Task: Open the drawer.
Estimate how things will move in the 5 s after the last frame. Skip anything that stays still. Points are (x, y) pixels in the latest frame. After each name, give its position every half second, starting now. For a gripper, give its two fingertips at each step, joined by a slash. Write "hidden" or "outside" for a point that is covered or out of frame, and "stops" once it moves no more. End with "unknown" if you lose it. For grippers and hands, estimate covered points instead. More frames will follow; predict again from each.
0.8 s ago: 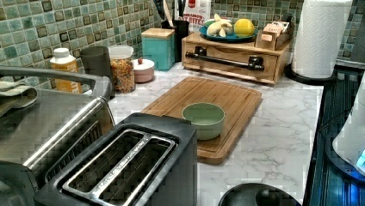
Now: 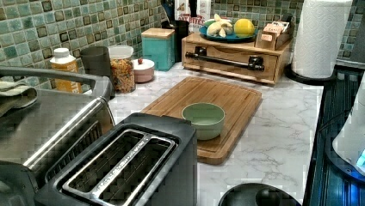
wooden drawer with black handle: (234, 59) (234, 59) (234, 59) (234, 59) (234, 59) (234, 59) (234, 59) (234, 59) (234, 59) (228, 65) (221, 71)
black robot gripper: (172, 23)/(193, 17) (190, 30)/(206, 23) (203, 37)/(216, 29) (207, 45)/(220, 36) (205, 55)/(218, 44) (206, 69)/(220, 57) (207, 77)/(221, 65) (209, 81)/(223, 72) (210, 82)/(225, 73) (198, 92)/(213, 82) (185, 103)/(201, 91)

